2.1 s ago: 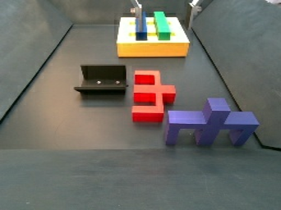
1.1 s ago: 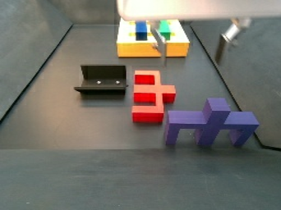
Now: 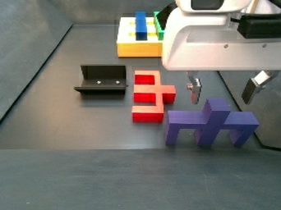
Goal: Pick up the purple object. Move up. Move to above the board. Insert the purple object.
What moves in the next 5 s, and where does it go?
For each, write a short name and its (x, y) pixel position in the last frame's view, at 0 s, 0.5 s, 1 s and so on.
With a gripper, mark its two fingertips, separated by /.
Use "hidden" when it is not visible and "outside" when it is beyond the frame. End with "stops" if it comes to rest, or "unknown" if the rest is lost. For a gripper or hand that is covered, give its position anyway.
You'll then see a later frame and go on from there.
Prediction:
purple three-legged block: (212, 122) (212, 122) (212, 122) (215, 121) (214, 117) (214, 117) (217, 120) (228, 107) (250, 48) (237, 5) (198, 1)
gripper: (194, 99)/(243, 99) (197, 107)/(246, 108) (194, 110)/(242, 110) (193, 110)/(240, 109) (204, 106)/(226, 105) (204, 105)/(226, 104) (208, 108)/(230, 107) (219, 92)/(243, 91) (257, 9)/outside outside outside

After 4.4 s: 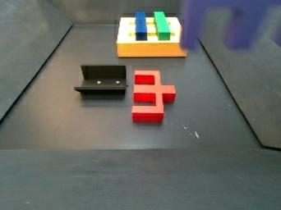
purple three-legged block: (247, 6) (198, 1) hidden hidden hidden hidden (152, 1) (152, 3) (152, 6) (151, 10) (151, 11)

